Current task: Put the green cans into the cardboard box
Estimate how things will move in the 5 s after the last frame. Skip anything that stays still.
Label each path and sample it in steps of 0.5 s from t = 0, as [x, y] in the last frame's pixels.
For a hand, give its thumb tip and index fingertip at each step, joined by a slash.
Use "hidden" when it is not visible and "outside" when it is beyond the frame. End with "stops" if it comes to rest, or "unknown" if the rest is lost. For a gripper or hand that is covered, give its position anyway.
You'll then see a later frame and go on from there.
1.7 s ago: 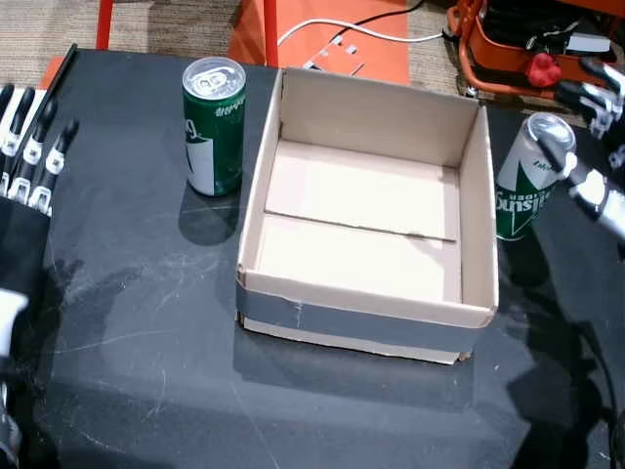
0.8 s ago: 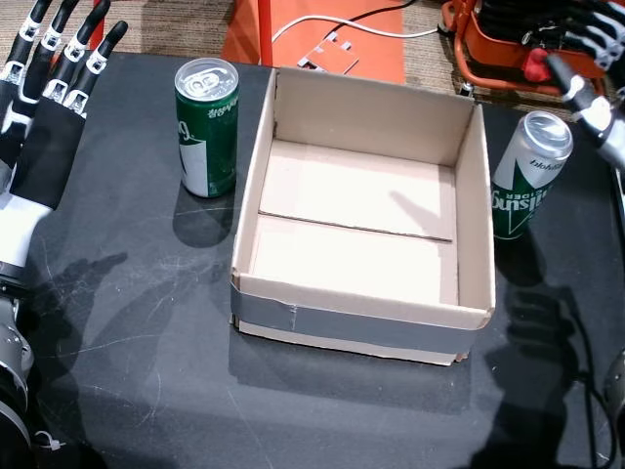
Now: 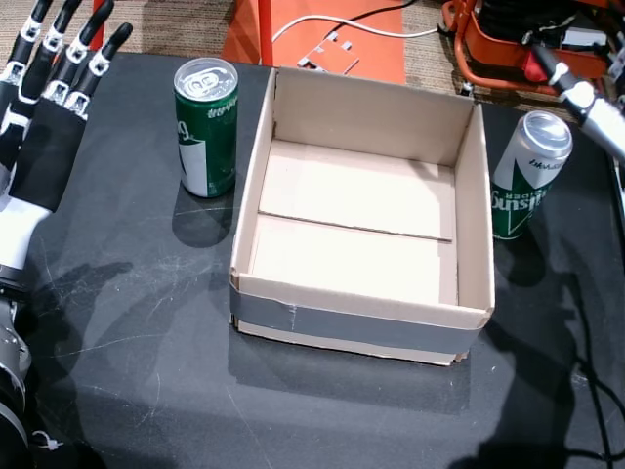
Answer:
green soda can: [527, 176] [527, 176] [527, 176] [527, 176] [527, 176] [527, 176] [528, 175] [528, 175] [528, 175] [547, 177] [555, 175]
left robot hand: [45, 47]/[48, 0] [35, 51]/[44, 0] [25, 56]/[41, 0] [15, 57]/[36, 0] [3, 57]/[30, 0] [0, 58]/[27, 0] stops
right robot hand: [536, 49]/[607, 21] [524, 81]/[591, 49] [511, 113]/[574, 77] [510, 128]/[564, 92] [520, 121]/[563, 91] [518, 129]/[560, 99] [515, 139]/[562, 112] [512, 149]/[565, 125] [511, 147]/[564, 122] [543, 131]/[591, 124] [555, 126]/[604, 125]

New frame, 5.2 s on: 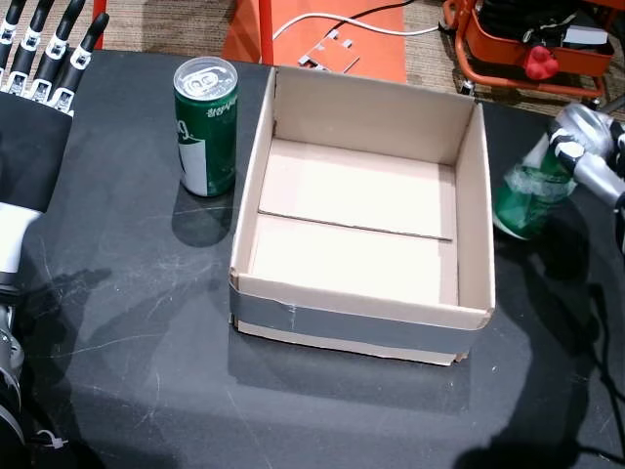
green soda can: [552, 172] [519, 234] stops
green soda can: [207, 128] [170, 126] stops
open cardboard box: [363, 215] [350, 211] stops
left robot hand: [0, 59]/[23, 0] [0, 57]/[26, 0] [0, 55]/[28, 0] [0, 53]/[27, 0] [1, 54]/[29, 0] [3, 57]/[30, 0] [1, 57]/[29, 0] [0, 57]/[27, 0] [0, 57]/[25, 0] [4, 64]/[28, 0] [1, 68]/[7, 0]
right robot hand: [552, 125]/[600, 119] [563, 23]/[584, 2] [557, 0]/[576, 0] [517, 17]/[527, 0] [515, 82]/[505, 49] [533, 139]/[520, 99] [522, 217]/[513, 164] [514, 254]/[516, 172] [508, 269]/[514, 177] [488, 253]/[500, 177] [476, 229]/[488, 177]

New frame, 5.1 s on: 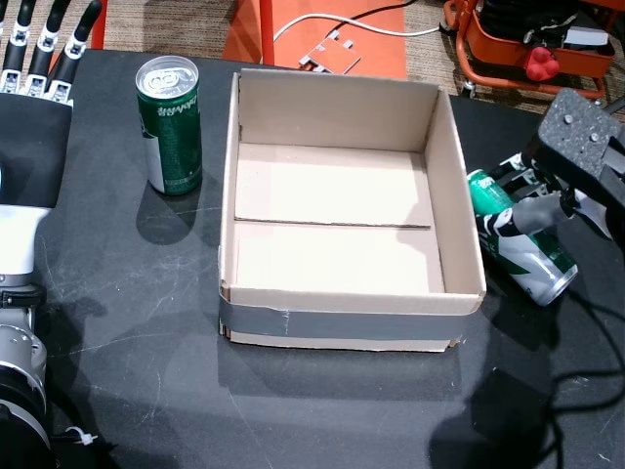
green soda can: [520, 237] [533, 247] [545, 246] [549, 240] [553, 238] [555, 219] [549, 136] [542, 53] [484, 25] [413, 63] [366, 166]
green soda can: [170, 126] [191, 124] [203, 123] [201, 123] [200, 123] [196, 121] [188, 122] stops
open cardboard box: [350, 211] [365, 213] [373, 214] [371, 214] [371, 214] [367, 212] [361, 211] [355, 211] [356, 211] [359, 211] [364, 211]
left robot hand: [0, 68]/[2, 0] [0, 72]/[0, 0] [0, 77]/[0, 0] [0, 90]/[0, 1] [0, 97]/[0, 2] [0, 93]/[0, 0] [0, 97]/[0, 0] [0, 100]/[0, 0] [0, 89]/[10, 0] [0, 81]/[17, 0] [1, 79]/[20, 0]
right robot hand: [474, 224]/[486, 177] [507, 265]/[521, 205] [530, 274]/[547, 216] [533, 271]/[556, 203] [535, 268]/[561, 201] [535, 248]/[566, 179] [531, 169]/[559, 96] [526, 90]/[553, 14] [451, 58]/[476, 5] [383, 100]/[398, 43] [358, 208]/[358, 125]

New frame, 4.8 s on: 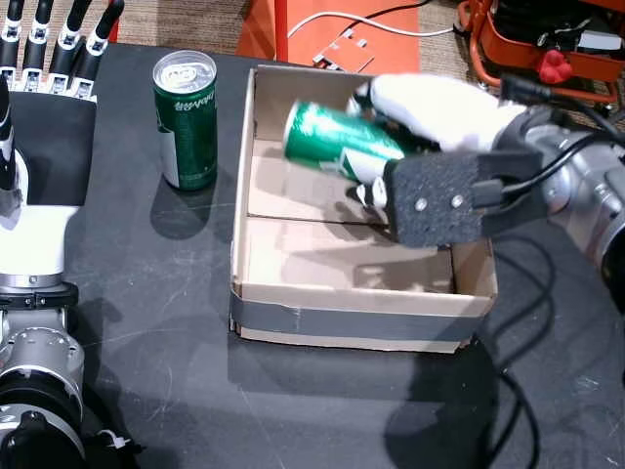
green soda can: [359, 147] [377, 196] [386, 217] [383, 208] [382, 174] [375, 151] stops
open cardboard box: [360, 211] [369, 211] stops
left robot hand: [0, 78]/[19, 0] [1, 81]/[22, 0] [1, 83]/[22, 0] [1, 82]/[21, 0] [13, 75]/[20, 0] [47, 29]/[18, 0] [178, 63]/[130, 9] [196, 63]/[145, 12] [213, 63]/[159, 14] [228, 67]/[172, 23] [232, 90]/[176, 53]
right robot hand: [349, 192]/[352, 107] [372, 231]/[368, 154] [393, 245]/[370, 151] [400, 227]/[361, 118] [386, 125]/[389, 0] [467, 79]/[537, 0] [484, 113]/[544, 39] [487, 110]/[544, 38] [489, 107]/[543, 38] [493, 104]/[545, 36] [503, 99]/[554, 31]

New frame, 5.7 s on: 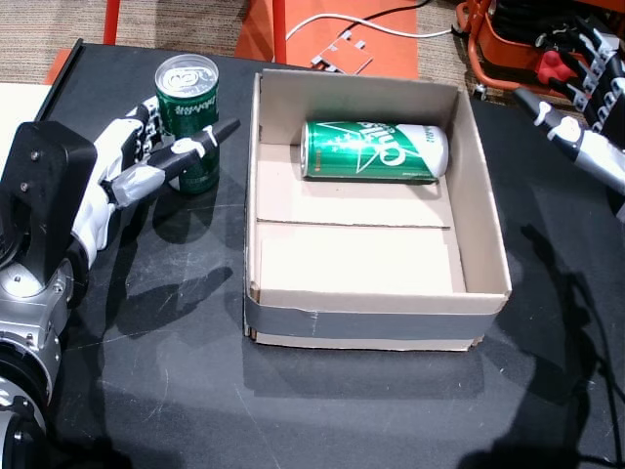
green soda can: [189, 124] [189, 124] [189, 124] [189, 124] [189, 124] [189, 124] [189, 124] [189, 124] [182, 115] [168, 101] [155, 86]
left robot hand: [238, 122]/[183, 95] [231, 115]/[182, 89] [216, 104]/[168, 84] [212, 107]/[160, 81] [207, 111]/[152, 78] [203, 114]/[144, 75] [223, 123]/[165, 86] [239, 133]/[180, 97] [227, 129]/[172, 89] [200, 115]/[152, 69] [172, 102]/[132, 50]
right robot hand: [517, 93]/[567, 23] [519, 92]/[571, 23] [537, 83]/[580, 34] [544, 78]/[583, 31] [551, 74]/[585, 27] [558, 69]/[588, 23] [569, 66]/[589, 38] [579, 63]/[593, 40] [584, 61]/[597, 37] [587, 60]/[599, 36] [589, 59]/[601, 35]

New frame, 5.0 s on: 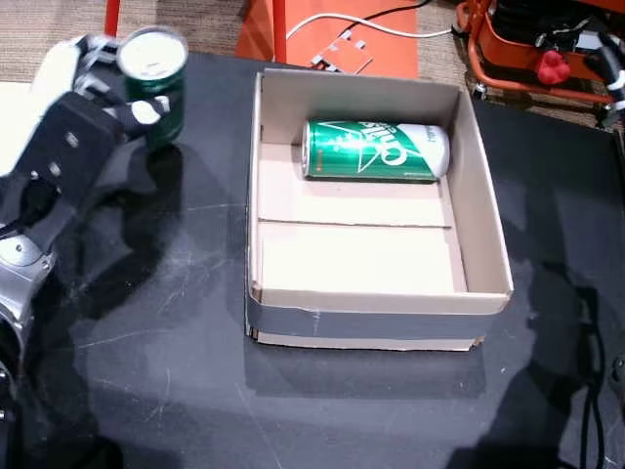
green soda can: [155, 86] [323, 98] [463, 117] [474, 159] [421, 172] [351, 154] [333, 168] [329, 190] [327, 203] [328, 210] [328, 214]
open cardboard box: [373, 211] [373, 211] [373, 211] [373, 211] [373, 211] [373, 211] [373, 211] [373, 211] [369, 211] [362, 212] [357, 212]
left robot hand: [172, 102]/[132, 50] [307, 117]/[333, 83] [418, 143]/[497, 124] [422, 197]/[507, 181] [389, 207]/[459, 173] [340, 192]/[379, 137] [324, 205]/[371, 124] [317, 225]/[381, 116] [310, 193]/[366, 82] [302, 127]/[336, 31] [298, 87]/[317, 0]
right robot hand: [589, 59]/[601, 35] [525, 92]/[542, 47] [479, 120]/[498, 55] [507, 110]/[519, 52] [531, 58]/[551, 50] [539, 49]/[554, 36] [539, 48]/[555, 33] [538, 50]/[555, 33] [533, 53]/[552, 33] [525, 57]/[548, 34] [520, 60]/[546, 34]

